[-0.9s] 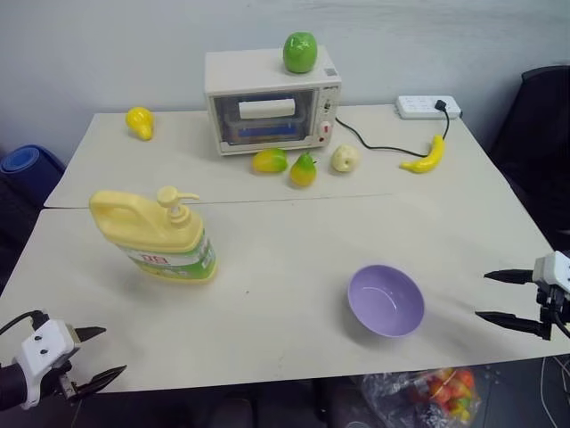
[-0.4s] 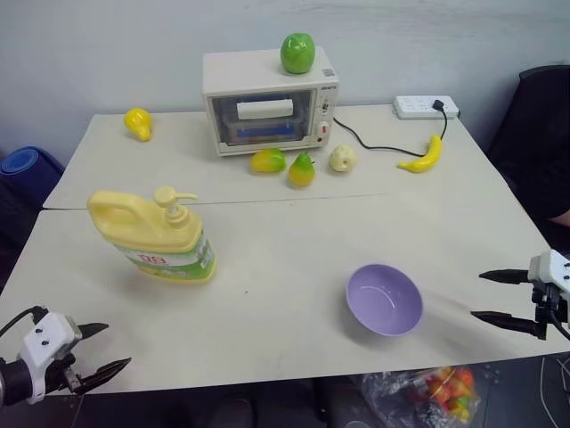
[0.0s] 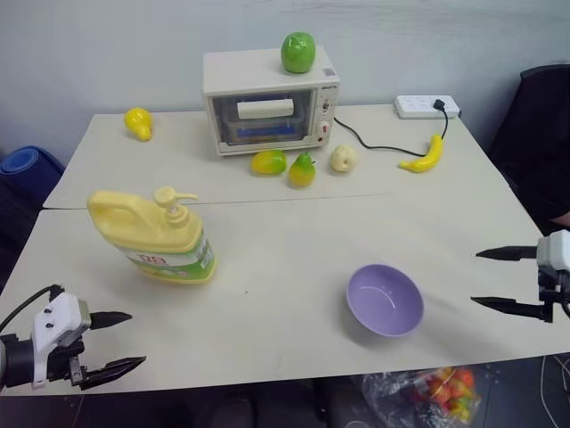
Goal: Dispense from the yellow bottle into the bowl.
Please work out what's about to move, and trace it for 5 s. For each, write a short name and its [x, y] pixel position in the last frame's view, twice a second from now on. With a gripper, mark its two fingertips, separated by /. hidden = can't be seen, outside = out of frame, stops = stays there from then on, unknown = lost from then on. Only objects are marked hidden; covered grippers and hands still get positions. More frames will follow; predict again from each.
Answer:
purple bowl: [386, 300] [386, 300] [386, 300] [388, 301] [387, 299] [366, 274] [317, 238] [253, 223] [236, 214] [221, 214] [208, 208]
yellow bottle pump head: [175, 200] [175, 200] [175, 200] [175, 200] [175, 200] [175, 198] [172, 196] [172, 195] [161, 197] [151, 199] [147, 199]
left gripper: [133, 317]/[146, 358] [197, 322]/[190, 388] [202, 315]/[192, 382] [207, 304]/[198, 369] [209, 299]/[201, 364] [213, 265]/[210, 328] [180, 186]/[187, 246] [155, 147]/[167, 204] [154, 136]/[166, 189] [156, 170]/[157, 184] [158, 180]/[157, 185]
right gripper: [476, 255]/[470, 298] [410, 286]/[424, 340] [389, 317]/[410, 366] [390, 330]/[399, 350] [386, 328]/[387, 337] [364, 302]/[362, 309] [315, 262]/[311, 273] [254, 246]/[250, 258] [241, 238]/[239, 251] [231, 240]/[229, 255] [219, 235]/[217, 249]

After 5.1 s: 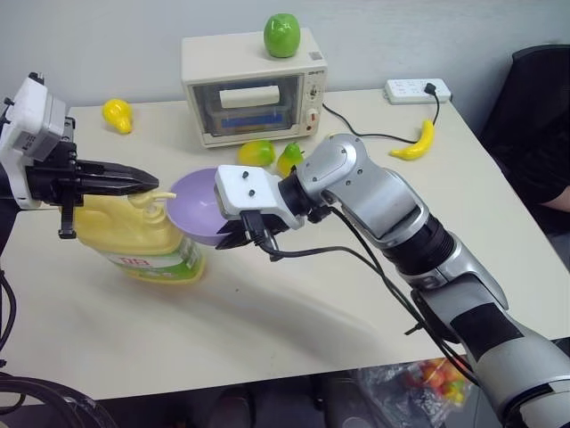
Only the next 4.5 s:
purple bowl: [206, 207] [205, 206] [204, 206] [203, 209] [200, 211] [202, 215] [207, 220] [211, 221] [310, 235] [357, 237]
left gripper: [159, 181]/[158, 185] [146, 187]/[145, 192] [139, 192]/[137, 196] [142, 194]/[141, 198] [142, 199]/[141, 203] [148, 216]/[146, 220] [152, 232]/[151, 235] [118, 177]/[116, 182] [113, 194]/[115, 249] [106, 223]/[107, 282]
right gripper: [216, 234]/[215, 248] [216, 233]/[215, 247] [217, 233]/[216, 248] [217, 236]/[216, 251] [215, 238]/[214, 253] [216, 243]/[217, 258] [221, 247]/[221, 262] [224, 249]/[224, 263] [307, 259]/[305, 268] [341, 256]/[338, 270]

